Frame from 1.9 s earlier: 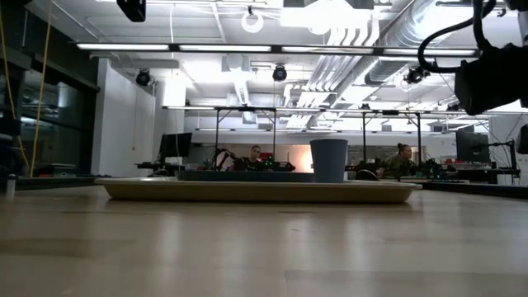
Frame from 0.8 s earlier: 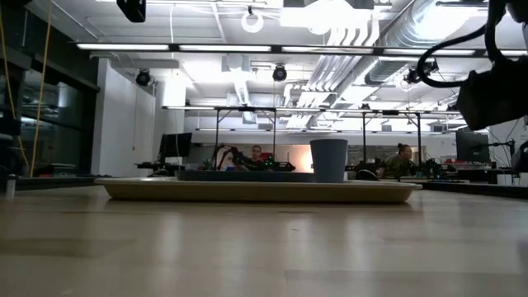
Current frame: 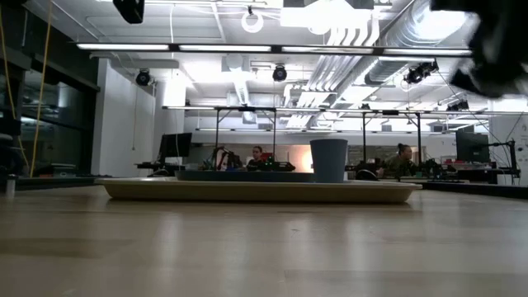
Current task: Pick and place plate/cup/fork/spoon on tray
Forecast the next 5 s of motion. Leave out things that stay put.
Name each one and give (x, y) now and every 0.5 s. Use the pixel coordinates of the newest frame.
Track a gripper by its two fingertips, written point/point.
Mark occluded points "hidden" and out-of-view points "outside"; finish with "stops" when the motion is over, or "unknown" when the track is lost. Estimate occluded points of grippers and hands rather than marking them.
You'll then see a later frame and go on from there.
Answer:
metal spoon with wooden handle: hidden hidden (223, 33) (215, 26) (208, 20) (211, 24) (213, 27) (199, 26) (175, 29) (166, 45) (164, 50)
robot's left gripper: outside outside (214, 20)/outside (214, 35)/(213, 10) (214, 34)/(213, 14) (216, 33)/(216, 31) (216, 36)/(216, 35) (208, 27)/(208, 27) (175, 19)/(175, 19) (172, 40)/(172, 40) (169, 53)/(169, 53)
robot's right gripper: (495, 75)/(495, 75) outside outside outside outside outside outside outside/(329, 9) (388, 13)/(389, 23) (392, 3)/(390, 18) (387, 5)/(382, 22)

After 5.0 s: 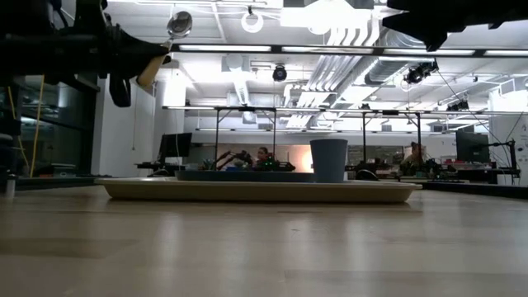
metal spoon with wooden handle: (164, 50) (164, 58) (162, 128) (161, 166) (157, 175) hidden hidden hidden hidden hidden hidden
robot's left gripper: (169, 53)/(169, 53) (169, 54)/(169, 54) (165, 132)/(165, 132) (164, 171)/(164, 171) (163, 179)/(163, 179) (171, 184)/(171, 184) (169, 187)/(174, 183) (169, 187)/(177, 181) (170, 177)/(178, 170) (178, 151)/(185, 144) (183, 114)/(187, 105)

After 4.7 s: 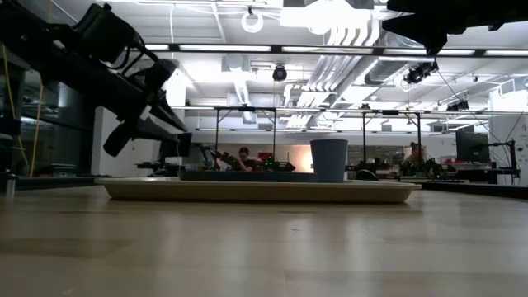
robot's left gripper: (180, 141)/(187, 133) (181, 90)/(184, 81) (181, 26)/(181, 17) outside outside outside outside outside outside outside outside

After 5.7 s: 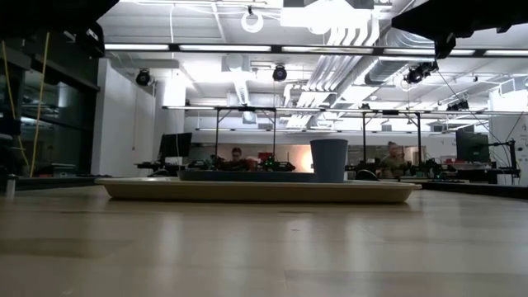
robot's left gripper: outside (118, 15)/(118, 15) (120, 15)/(120, 15) outside outside (124, 13)/(124, 13) (124, 53)/(124, 53) stops
robot's right gripper: (391, 24)/(391, 24) (403, 34)/(403, 34) (406, 34)/(406, 34) (406, 35)/(406, 35) (408, 48)/(408, 48) (409, 49)/(409, 49) (409, 51)/(409, 51) (413, 56)/(413, 56) (430, 54)/(430, 54) (446, 20)/(446, 20) (450, 47)/(450, 47)

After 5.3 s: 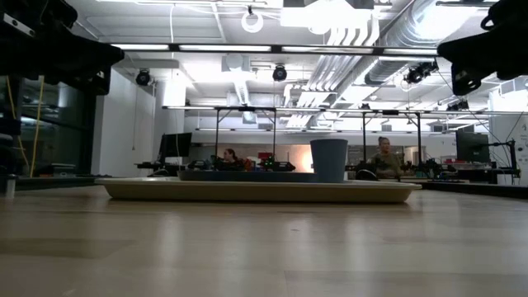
robot's right gripper: (438, 52)/(438, 52) (417, 66)/(417, 66) (407, 77)/(407, 77) (410, 78)/(410, 78) (409, 85)/(409, 85) stops

